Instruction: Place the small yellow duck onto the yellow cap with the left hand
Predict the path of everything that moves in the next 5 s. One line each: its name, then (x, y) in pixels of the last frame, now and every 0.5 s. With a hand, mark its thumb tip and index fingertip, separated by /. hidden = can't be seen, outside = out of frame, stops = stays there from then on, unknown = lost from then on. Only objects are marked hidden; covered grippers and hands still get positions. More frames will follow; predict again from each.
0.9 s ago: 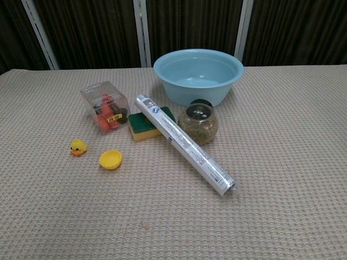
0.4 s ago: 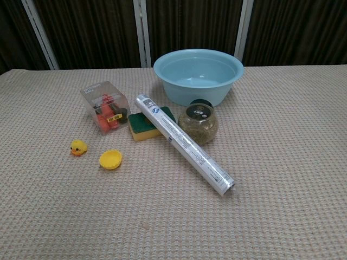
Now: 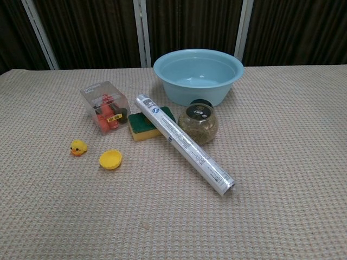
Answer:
small yellow duck: (79, 148) (79, 148) (79, 148) (79, 148) (79, 148) (79, 148) (76, 148) (87, 134) (104, 145) (109, 152) (110, 156)
left robot hand: outside outside (21, 131)/(34, 102) (57, 142)/(69, 121) (69, 154)/(79, 135) (74, 156)/(81, 141) (76, 156)/(79, 143) (87, 141)/(91, 129) (104, 152)/(107, 139) (110, 159)/(114, 146) (111, 157)/(118, 140)

